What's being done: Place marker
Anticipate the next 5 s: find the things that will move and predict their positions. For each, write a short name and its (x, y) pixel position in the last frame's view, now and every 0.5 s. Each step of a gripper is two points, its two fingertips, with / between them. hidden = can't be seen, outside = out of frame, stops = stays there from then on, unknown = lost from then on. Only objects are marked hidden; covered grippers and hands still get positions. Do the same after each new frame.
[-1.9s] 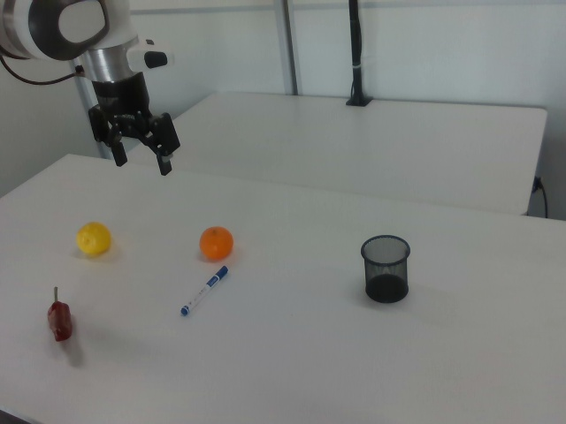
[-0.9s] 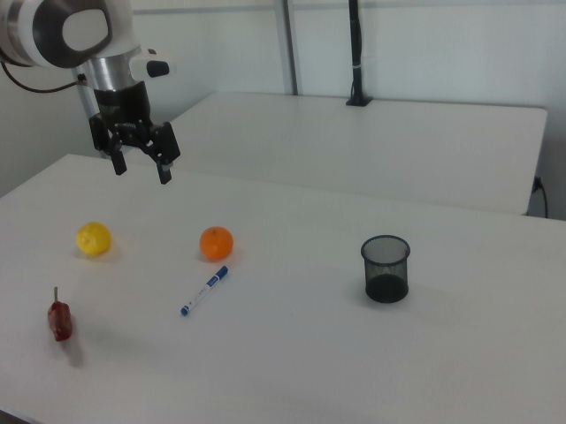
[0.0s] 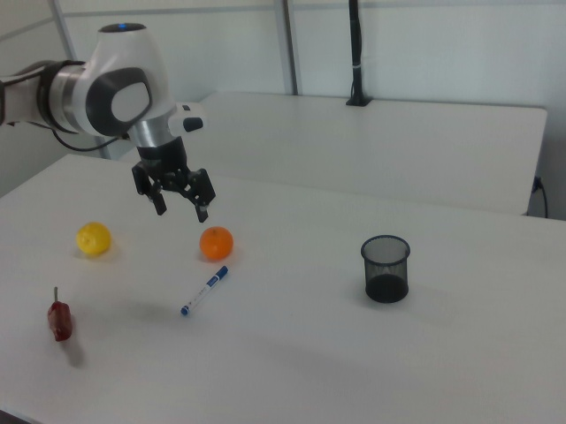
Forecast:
blue and white marker: (204, 291) (204, 291) (204, 291) (204, 290) (207, 287) (210, 283) (211, 270) (207, 232) (205, 195) (226, 178) (283, 180)
black robot gripper: (162, 213)/(203, 221) (183, 236)/(221, 243) (195, 257)/(229, 264) (198, 277)/(227, 282) (202, 277)/(223, 282) (205, 278)/(219, 282) (207, 269)/(215, 272) (202, 231)/(211, 235) (199, 195)/(208, 199) (221, 178)/(230, 182) (279, 180)/(286, 184)

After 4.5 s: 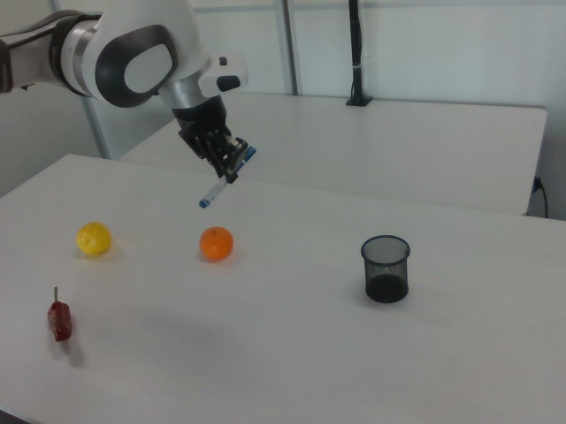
blue and white marker: (227, 178) (286, 180) (344, 182) (389, 190) (390, 217) (391, 245) (392, 259) stops
black robot gripper: (222, 178)/(231, 181) (282, 180)/(289, 184) (343, 182)/(348, 186) (389, 187)/(393, 192) (389, 204)/(396, 209) (389, 220)/(398, 227) (387, 227)/(402, 237) (362, 214)/(387, 231) (304, 186)/(331, 207) (245, 158)/(276, 183) (194, 147)/(229, 171)

